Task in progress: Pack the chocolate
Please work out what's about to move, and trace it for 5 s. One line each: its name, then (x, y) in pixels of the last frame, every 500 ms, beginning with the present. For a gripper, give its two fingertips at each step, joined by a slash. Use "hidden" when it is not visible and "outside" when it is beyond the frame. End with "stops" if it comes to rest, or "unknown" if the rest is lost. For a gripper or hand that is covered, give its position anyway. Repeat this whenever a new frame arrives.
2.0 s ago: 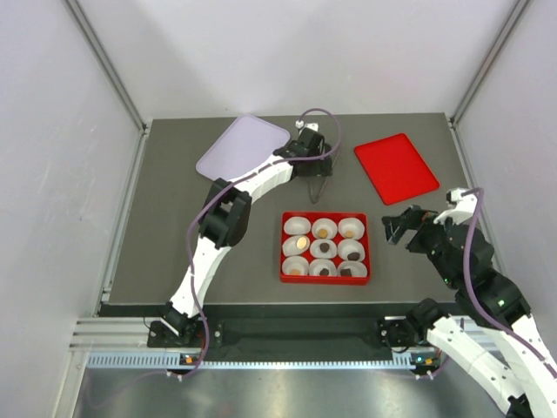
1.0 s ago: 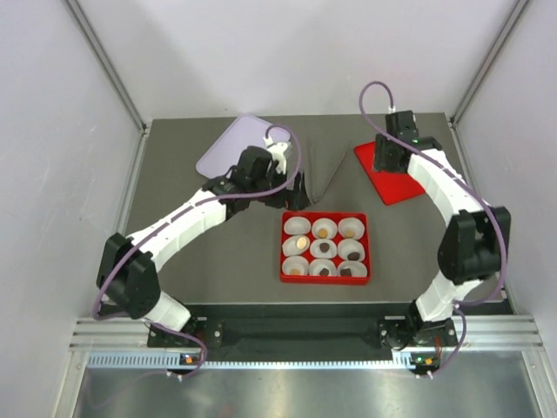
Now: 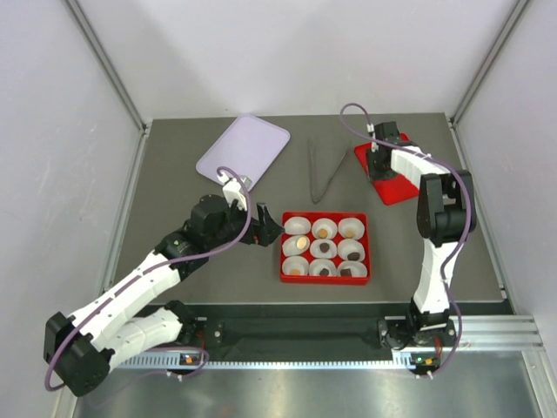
red lid: (396, 168) (398, 168) (412, 174) (377, 151) (347, 132) (331, 115) (326, 102) (325, 105) (333, 105) (340, 108) (339, 112)
robot's left gripper: (261, 224)/(284, 229) (258, 223)/(281, 227) (261, 219)/(283, 223) (267, 186)/(284, 183) (278, 142)/(282, 139) (301, 127)/(296, 115) (325, 120)/(317, 111) (329, 118)/(321, 109) (329, 115)/(321, 106) (327, 119)/(319, 109) (325, 120)/(319, 109)
robot's right gripper: (373, 180)/(382, 179) (375, 182)/(375, 182) (388, 169)/(388, 169) (379, 148)/(379, 148) (344, 138)/(344, 138) (335, 118)/(335, 118) (329, 111)/(329, 111) (326, 111)/(326, 111) (338, 114)/(338, 114) (356, 113)/(357, 114) (358, 120)/(359, 120)

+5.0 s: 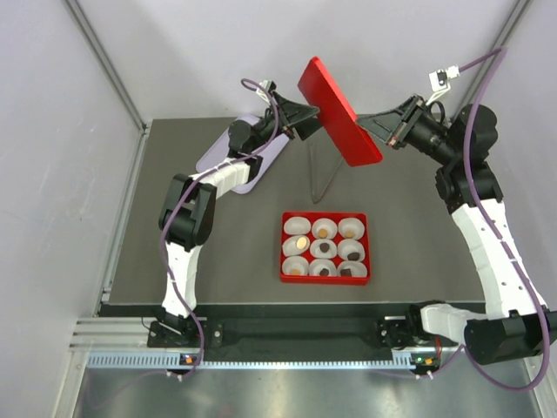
red lid: (339, 112) (338, 115) (337, 118) (338, 114) (339, 104) (340, 95) (342, 89) (340, 98) (348, 106) (351, 129) (352, 157)
robot's left gripper: (325, 120)/(319, 109) (325, 130)/(320, 118) (326, 134)/(321, 122) (326, 130)/(320, 118) (325, 127)/(319, 117) (330, 116)/(323, 107) (337, 114)/(330, 108) (340, 116)/(333, 109) (332, 127)/(329, 122) (330, 134)/(329, 131) (323, 164)/(321, 157)
robot's right gripper: (358, 120)/(359, 120) (350, 134)/(350, 134) (349, 120)/(349, 120) (349, 109)/(349, 109) (350, 99)/(350, 99) (354, 88)/(354, 88) (353, 85)/(353, 85) (352, 95)/(352, 95) (368, 100)/(368, 100) (370, 126)/(371, 129) (366, 153)/(366, 154)

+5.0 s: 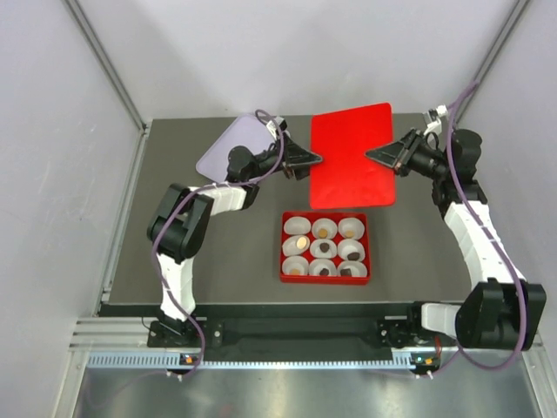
red lid: (352, 158) (352, 173) (341, 195) (331, 210) (325, 214) (328, 203) (316, 204) (310, 200) (309, 205) (313, 218) (310, 228)
robot's left gripper: (323, 165)/(321, 158) (309, 174)/(307, 174) (299, 148)/(298, 152) (313, 159)/(311, 162) (314, 176)/(314, 175) (313, 172)/(313, 171) (293, 177)/(293, 176) (272, 181)/(272, 179) (278, 193)/(277, 191) (283, 212)/(283, 209) (278, 229)/(284, 224)
robot's right gripper: (366, 154)/(366, 154) (365, 170)/(365, 170) (353, 193)/(353, 193) (341, 207)/(341, 207) (336, 204)/(336, 204) (356, 157)/(367, 168) (372, 178)/(388, 185) (359, 205)/(370, 213) (347, 209)/(353, 214) (354, 225)/(355, 225) (350, 232)/(351, 232)

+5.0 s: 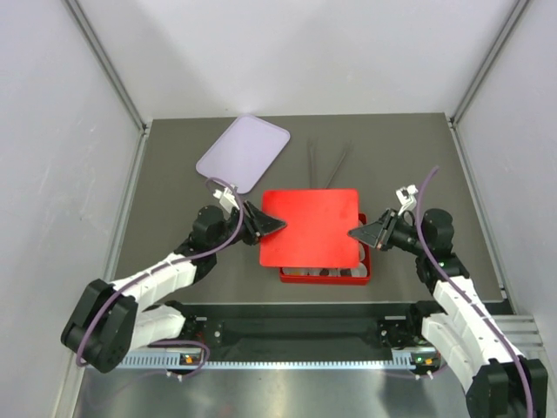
red lid: (310, 228) (313, 232) (319, 238) (323, 239) (324, 242) (326, 244) stops
robot's left gripper: (279, 228)/(285, 223) (269, 229)/(281, 223) (265, 229)/(278, 224) (270, 235)/(280, 230) (273, 238)/(282, 234) (280, 239)/(285, 237) (283, 235)/(286, 233) (285, 231)/(287, 230) (290, 221)/(290, 221) (279, 226)/(284, 225) (284, 237)/(288, 236)
robot's right gripper: (350, 232)/(352, 232) (350, 232)/(350, 232) (354, 231)/(355, 231) (358, 230)/(359, 230) (361, 234)/(362, 235) (370, 237)/(374, 239) (372, 238)/(377, 241) (372, 239)/(375, 240) (373, 233)/(374, 234) stops

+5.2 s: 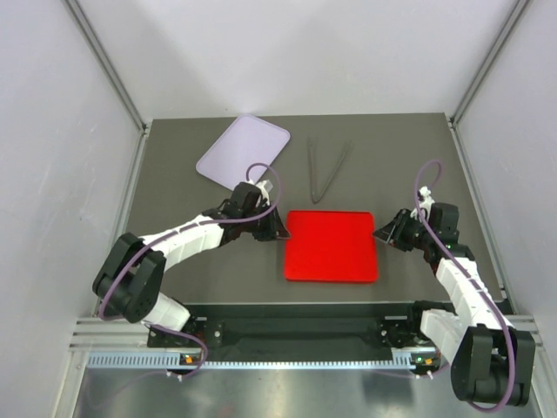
robot's left gripper: (286, 237)/(290, 237) (288, 236)/(290, 236) (289, 233)/(290, 233) (290, 231)/(290, 231) (292, 231)/(292, 231) (293, 232)/(293, 232) (285, 227)/(289, 226) (296, 224)/(299, 223) (299, 236)/(301, 235) (308, 235)/(310, 234) (308, 232)/(311, 231)
robot's right gripper: (373, 234)/(377, 236) (373, 234)/(376, 235) (374, 233)/(376, 234) (375, 231)/(377, 232) (377, 230)/(380, 231) (376, 230)/(380, 232) (371, 229)/(373, 231) (362, 228)/(366, 231) (372, 219)/(384, 224) (348, 235)/(348, 235) (353, 226)/(354, 226)

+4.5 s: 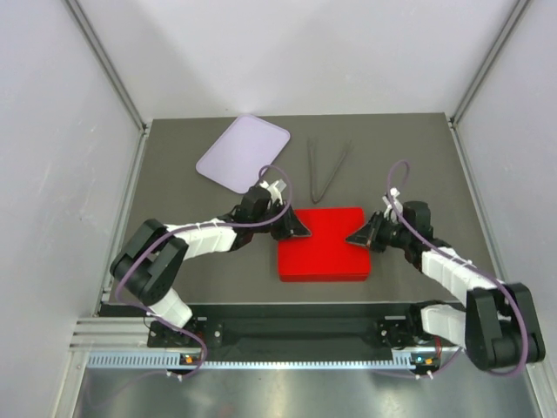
robot's left gripper: (308, 235)/(310, 234) (307, 231)/(310, 230) (271, 225)/(271, 225) (278, 242)/(278, 242) (277, 237)/(277, 237) (270, 235)/(270, 235) (284, 233)/(284, 233) (283, 229)/(283, 229) (280, 235)/(280, 235) (280, 242)/(280, 242) (284, 242)/(284, 242)
robot's right gripper: (347, 239)/(347, 239) (354, 223)/(354, 223) (353, 225)/(354, 226) (356, 228)/(357, 228) (356, 226)/(356, 226) (386, 226)/(387, 226) (375, 240)/(375, 240) (375, 241)/(375, 241) (381, 239)/(381, 239) (366, 236)/(366, 236) (372, 227)/(372, 227)

